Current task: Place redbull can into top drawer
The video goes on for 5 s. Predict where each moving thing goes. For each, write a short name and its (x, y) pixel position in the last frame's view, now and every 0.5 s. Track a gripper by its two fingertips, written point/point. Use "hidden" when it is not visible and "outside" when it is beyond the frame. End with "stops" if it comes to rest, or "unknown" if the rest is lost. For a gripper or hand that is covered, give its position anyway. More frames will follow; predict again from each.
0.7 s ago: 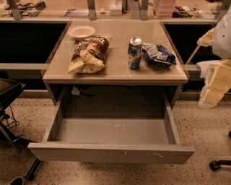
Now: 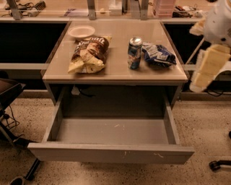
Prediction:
blue and silver Red Bull can: (135, 53) (135, 53) (135, 53) (135, 53) (135, 53) (135, 53) (135, 53) (134, 53) (133, 52) (131, 51) (130, 51)
robot gripper: (195, 89)/(190, 31) (189, 82)/(184, 26) (183, 76)/(177, 21) (160, 67)/(150, 24) (147, 59)/(137, 21) (141, 54)/(133, 18) (137, 59)/(128, 23) (132, 62)/(124, 29) (130, 61)/(123, 31) (126, 57)/(123, 35) (123, 52)/(123, 38)

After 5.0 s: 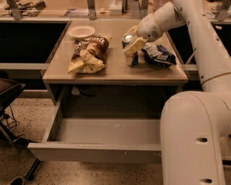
blue and silver Red Bull can: (130, 51) (137, 47) (151, 42) (166, 44) (167, 54) (165, 66) (159, 87) (152, 104) (146, 111) (139, 118) (136, 120)
robot gripper: (123, 52)/(123, 38) (130, 47)/(130, 33) (143, 42)/(145, 28) (155, 44)/(159, 29) (156, 54)/(160, 39) (155, 66)/(158, 52) (149, 87)/(152, 74) (143, 104)/(145, 92) (137, 111)/(140, 100) (131, 117)/(133, 107) (127, 119)/(130, 109)

